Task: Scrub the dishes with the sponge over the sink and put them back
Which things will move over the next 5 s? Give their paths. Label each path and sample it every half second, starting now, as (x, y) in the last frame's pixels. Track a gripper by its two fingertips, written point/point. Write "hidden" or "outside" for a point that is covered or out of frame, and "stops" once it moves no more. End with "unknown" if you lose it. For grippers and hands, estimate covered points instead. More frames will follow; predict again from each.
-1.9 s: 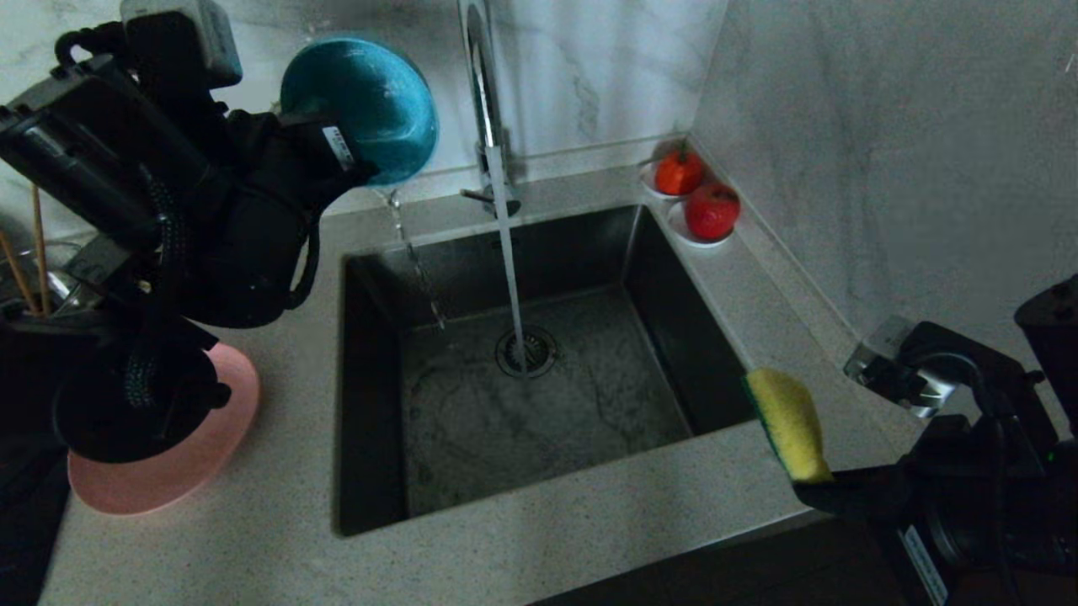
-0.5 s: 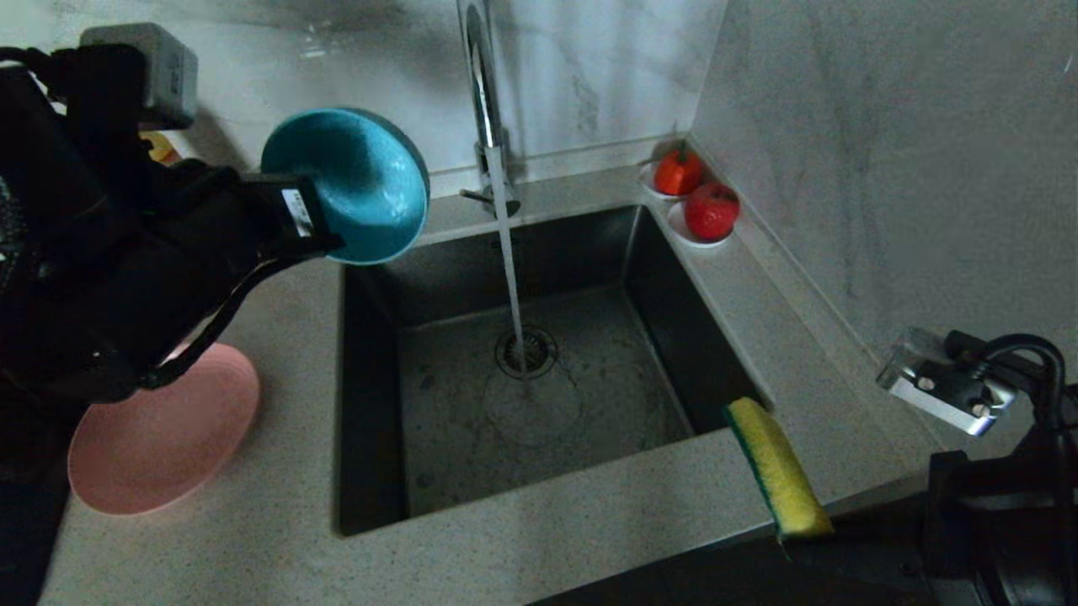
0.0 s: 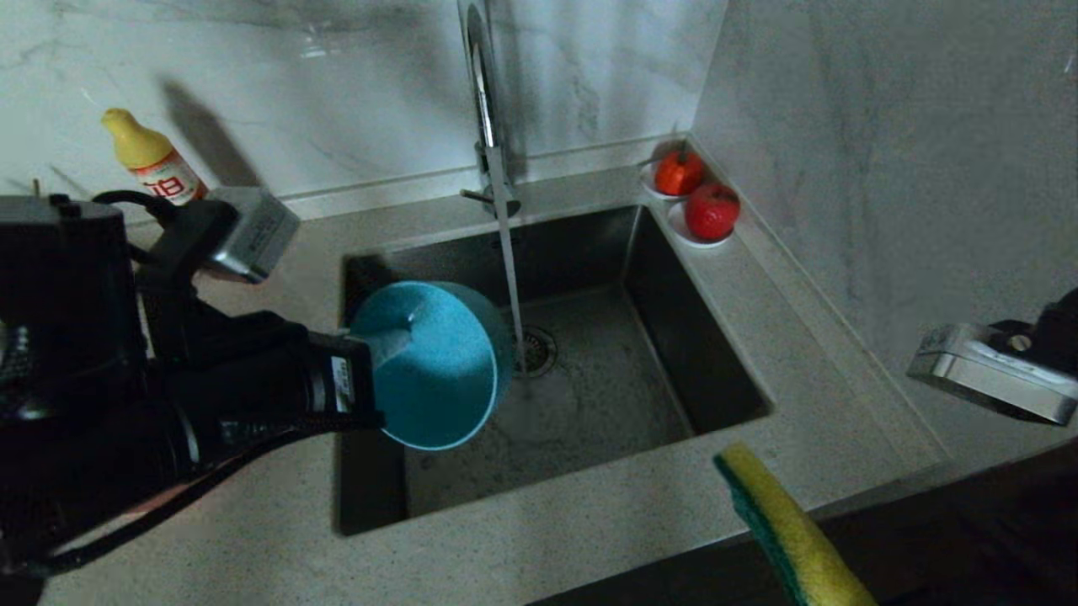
blue bowl: (429, 365) (482, 353) (525, 339) (534, 326) (523, 326) (515, 348) (515, 375) stops
yellow and green sponge: (795, 542) (751, 510) (690, 494) (610, 490) (553, 467) (545, 433) (552, 391) (554, 373) (549, 383) (539, 391) (540, 387)
robot's left gripper: (395, 334)/(398, 335) (449, 337)/(452, 338) (484, 327)/(488, 327) (494, 309)/(498, 309) (477, 307)/(480, 308) (474, 326)/(477, 326) (470, 348)/(474, 348) (479, 365)/(483, 366) (470, 352)/(473, 352) (470, 350)/(473, 351) (473, 366)/(477, 366)
robot's right gripper: outside outside outside/(721, 604) (623, 583)/(624, 581) (553, 557)/(555, 555) (539, 488)/(540, 487) (543, 421)/(545, 421) (544, 405)/(546, 405) (545, 432)/(547, 432) (528, 450)/(530, 450) (527, 418)/(529, 418)

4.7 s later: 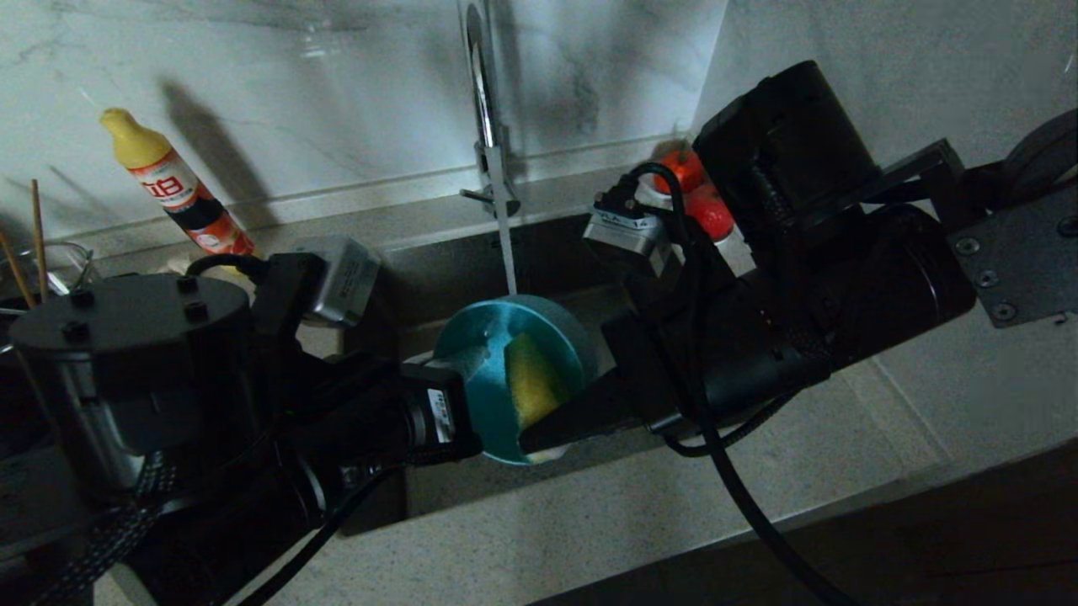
blue bowl: (514, 379) (514, 382) (515, 386) (516, 388) (525, 375) (524, 373) (509, 385) (510, 404) (510, 416) (494, 419) (472, 439)
yellow and green sponge: (536, 394) (542, 384) (548, 373) (552, 365) (527, 391) (527, 403) (537, 377) (538, 377) (559, 364) (648, 305) (738, 281)
robot's left gripper: (472, 352)/(475, 353) (476, 376)/(479, 376) (474, 379)/(477, 379) (476, 352)/(479, 353) (482, 345)/(485, 346) (481, 341)/(485, 341) (467, 355)/(471, 355) (466, 374)/(469, 375) (474, 384)/(477, 385) (453, 394)/(456, 394) (432, 417)/(435, 418)
robot's right gripper: (523, 448)/(525, 448) (542, 388)/(544, 388) (573, 339)/(575, 340) (556, 408)/(557, 409) (527, 455)/(528, 455) (520, 459)/(521, 459) (543, 398)/(545, 398) (552, 353)/(554, 353) (575, 342)/(577, 343) (658, 338)/(659, 339) (761, 316)/(761, 316)

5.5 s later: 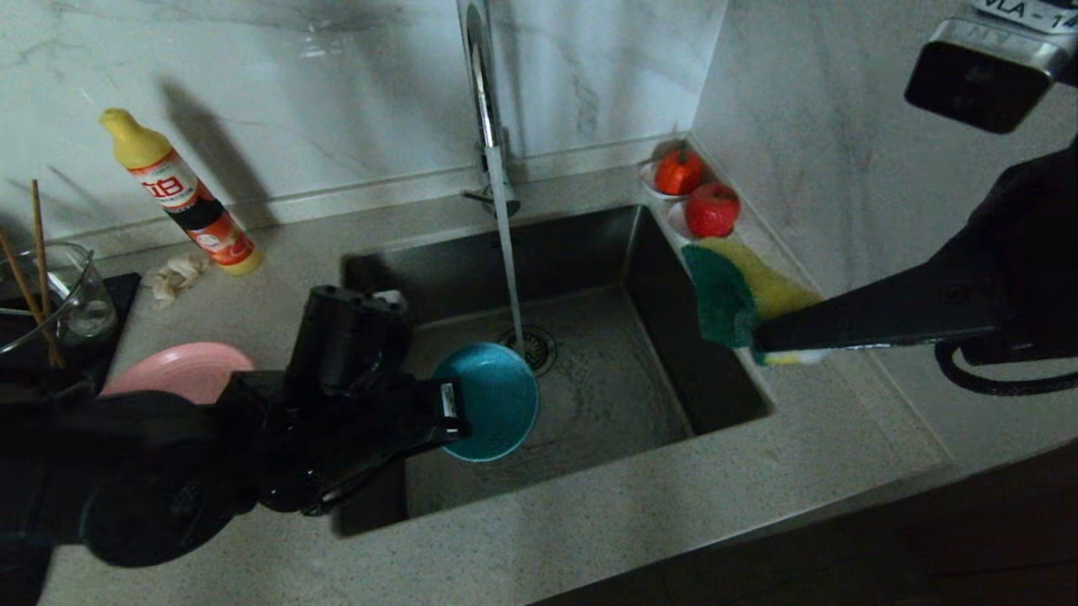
blue bowl: (482, 401) (488, 366) (488, 342) (488, 319) (496, 318) (495, 324) (492, 329) (474, 343) (446, 350) (413, 299) (394, 259)
yellow and green sponge: (751, 300) (750, 311) (745, 317) (740, 322) (735, 328) (741, 325) (743, 325) (746, 326) (751, 327) (750, 334) (751, 337)
robot's left gripper: (444, 397)/(447, 397) (451, 372)/(453, 371) (440, 355)/(443, 354) (455, 335)/(457, 334) (465, 334)/(467, 332) (464, 341)/(466, 339) (460, 346)/(462, 344) (452, 363)/(454, 362) (403, 353)/(406, 353) (368, 285)/(371, 285) (352, 228)/(356, 229)
robot's right gripper: (770, 339)/(770, 340) (767, 354)/(767, 354) (760, 352)/(761, 353) (757, 366)/(757, 367) (748, 373)/(748, 373) (753, 367)/(754, 367) (756, 367)/(756, 367) (759, 370)/(760, 370) (766, 369)/(767, 369) (764, 378)/(765, 378) (766, 381)/(767, 381)

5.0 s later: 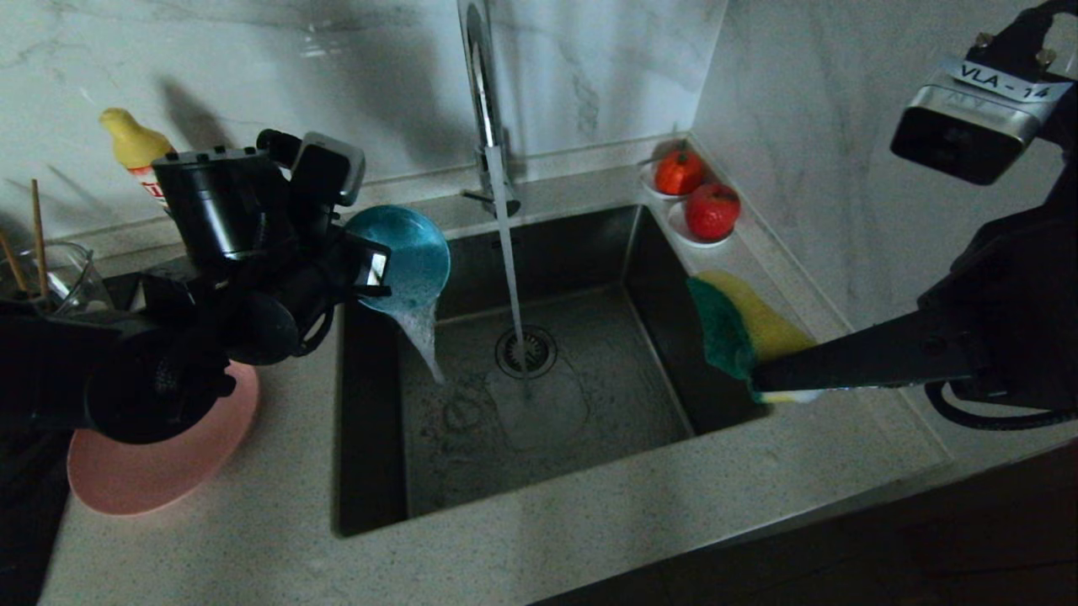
blue bowl: (394, 259) (381, 194) (350, 142) (323, 102) (365, 223) (405, 344) (441, 368) (468, 357) (482, 348) (496, 339) (476, 335)
yellow and green sponge: (751, 337) (747, 334) (743, 327) (739, 322) (747, 325) (754, 329) (766, 327) (776, 325) (779, 325) (781, 325) (789, 323)
robot's left gripper: (352, 228)/(356, 229) (338, 162)/(341, 163) (306, 114)/(310, 115) (262, 73)/(267, 74) (326, 197)/(329, 198) (365, 317)/(368, 319) (415, 362)/(417, 363) (436, 356)/(438, 356) (454, 350)/(457, 350) (462, 343)/(464, 343) (461, 342)/(463, 341)
robot's right gripper: (766, 381)/(767, 381) (760, 377)/(760, 377) (752, 370)/(753, 370) (749, 362)/(750, 362) (756, 369)/(757, 370) (765, 373)/(765, 373) (781, 370)/(781, 371) (795, 369)/(795, 369) (795, 368)/(795, 368) (796, 369)/(796, 369) (806, 365)/(806, 365)

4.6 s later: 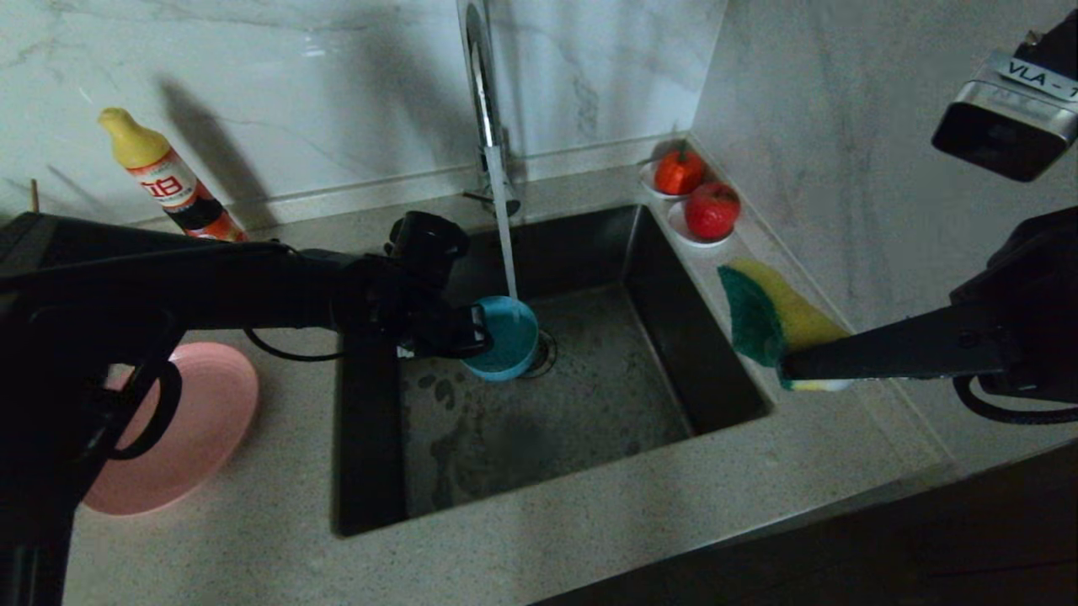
blue bowl: (499, 337) (471, 334) (443, 332) (410, 261) (368, 194) (338, 144) (298, 70) (285, 71) (343, 184) (373, 309) (286, 335)
yellow and green sponge: (782, 325) (791, 323) (801, 320) (800, 329) (796, 326) (793, 325) (787, 327) (784, 329) (791, 336) (816, 360) (833, 372)
robot's left gripper: (463, 341)/(465, 341) (459, 346)/(461, 345) (405, 343)/(408, 342) (372, 255)/(375, 255) (319, 182)/(322, 182) (277, 127)/(281, 126) (238, 54)/(243, 53) (194, 4)/(199, 3) (280, 139)/(284, 139) (342, 315)/(345, 315) (253, 357)/(256, 356)
robot's right gripper: (798, 369)/(798, 369) (808, 365)/(808, 365) (817, 360)/(817, 360) (812, 366)/(813, 366) (807, 360)/(807, 361) (802, 360)/(803, 360) (796, 361)/(797, 362) (789, 360)/(789, 360) (795, 365)/(795, 366) (829, 398)/(830, 399) (847, 414)/(848, 414)

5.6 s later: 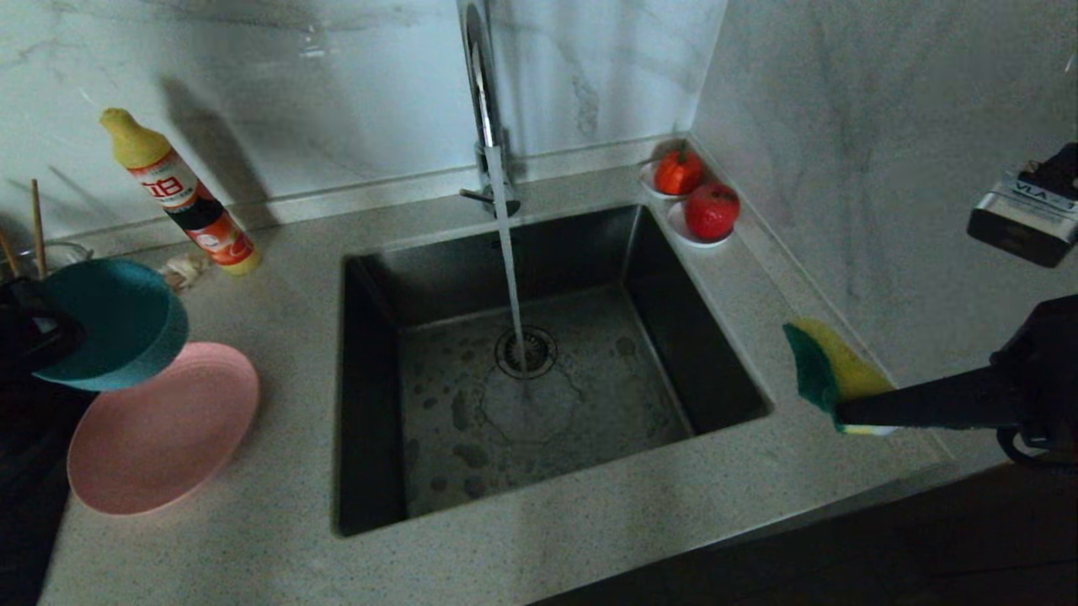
blue bowl: (104, 323) (17, 352) (4, 403) (2, 452) (3, 463) (3, 454) (3, 454) (3, 453) hidden hidden hidden
robot's left gripper: (52, 353)/(57, 351) outside outside outside outside outside outside outside outside/(78, 402) (24, 516)/(118, 438) (35, 521)/(131, 449)

